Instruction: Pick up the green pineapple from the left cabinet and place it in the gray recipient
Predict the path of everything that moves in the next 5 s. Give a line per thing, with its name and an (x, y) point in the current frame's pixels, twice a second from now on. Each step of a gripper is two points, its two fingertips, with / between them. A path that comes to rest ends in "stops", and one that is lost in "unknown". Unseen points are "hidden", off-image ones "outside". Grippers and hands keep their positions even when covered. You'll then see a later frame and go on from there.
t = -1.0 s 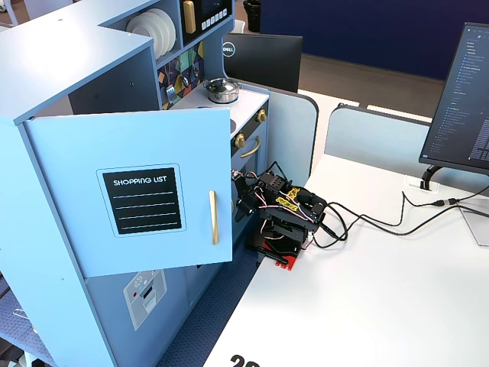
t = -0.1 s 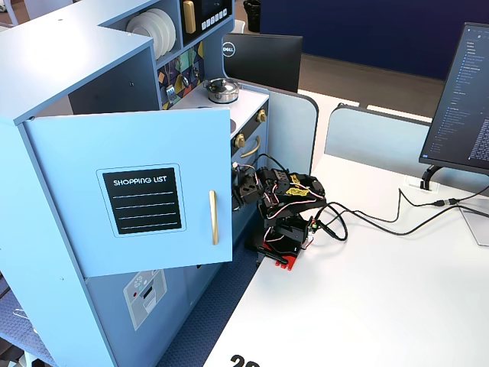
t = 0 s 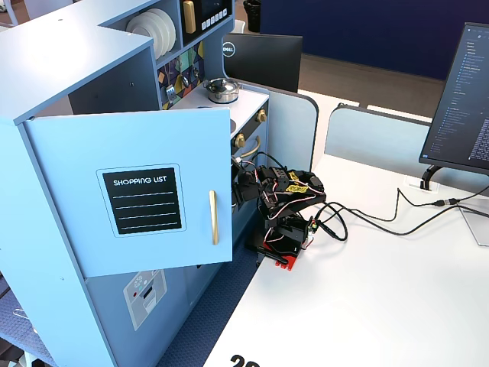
black robot gripper: (214, 206)/(211, 202) (201, 192)/(199, 190) (186, 186)/(183, 191) (176, 182)/(171, 196) (168, 185)/(163, 199) (160, 193)/(157, 203) (158, 199)/(155, 208) (187, 196)/(185, 205) (205, 171)/(205, 180) (206, 134)/(206, 144) (188, 112)/(180, 118)

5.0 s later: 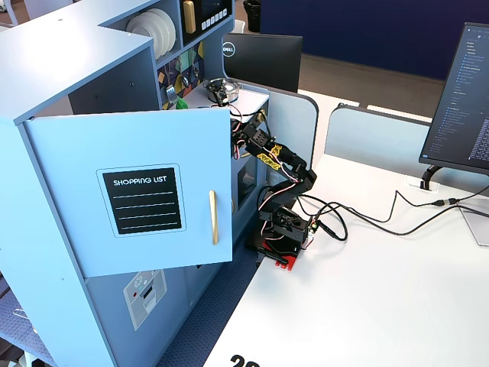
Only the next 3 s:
black robot gripper: (188, 112)/(180, 118) (198, 125)/(193, 133) (209, 138)/(206, 148) (219, 151)/(219, 164) (226, 208)/(223, 208) (233, 221)/(229, 219) (235, 222)/(230, 219)

